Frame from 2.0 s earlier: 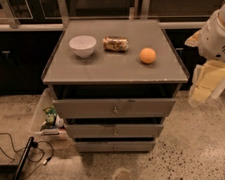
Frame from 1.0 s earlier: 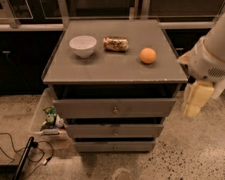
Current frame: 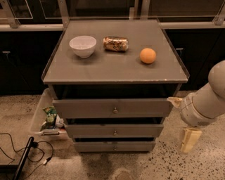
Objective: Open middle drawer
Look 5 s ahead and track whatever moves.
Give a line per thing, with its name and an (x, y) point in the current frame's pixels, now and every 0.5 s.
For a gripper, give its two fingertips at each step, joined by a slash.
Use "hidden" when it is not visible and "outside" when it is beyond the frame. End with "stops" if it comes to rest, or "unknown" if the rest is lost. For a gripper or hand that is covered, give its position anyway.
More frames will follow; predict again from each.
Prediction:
robot gripper: (167, 99)/(184, 152) (165, 102)/(180, 152) (157, 110)/(170, 155) (151, 115)/(163, 155) (148, 118)/(157, 157) (143, 121)/(151, 158) (140, 122)/(147, 157) (140, 120)/(144, 154) (140, 118)/(142, 150) (140, 118)/(141, 147) (138, 119)/(137, 140)

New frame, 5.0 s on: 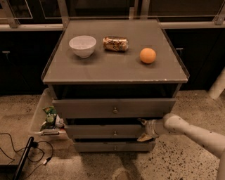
gray drawer with brass knob: (115, 128) (115, 130) (115, 132) (115, 132) (115, 132) (115, 134) (115, 135) (115, 136) (115, 136) (115, 137) (115, 140)
robot gripper: (138, 119)/(137, 140) (138, 124)/(137, 136) (138, 129)/(138, 140) (138, 124)/(140, 146) (142, 124)/(142, 150) (142, 129)/(141, 147) (142, 134)/(141, 145) (142, 135)/(142, 147) (142, 136)/(142, 147) (143, 137)/(142, 150) (143, 142)/(143, 157)

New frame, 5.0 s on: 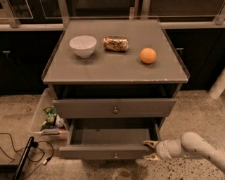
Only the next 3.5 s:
gray drawer with brass knob: (115, 140) (115, 143) stops
robot gripper: (143, 142)/(143, 157) (145, 149)/(145, 161) (145, 151)/(146, 162) (145, 151)/(146, 162) (146, 146)/(151, 171) (147, 140)/(157, 179) (147, 138)/(156, 179) (147, 134)/(157, 176)

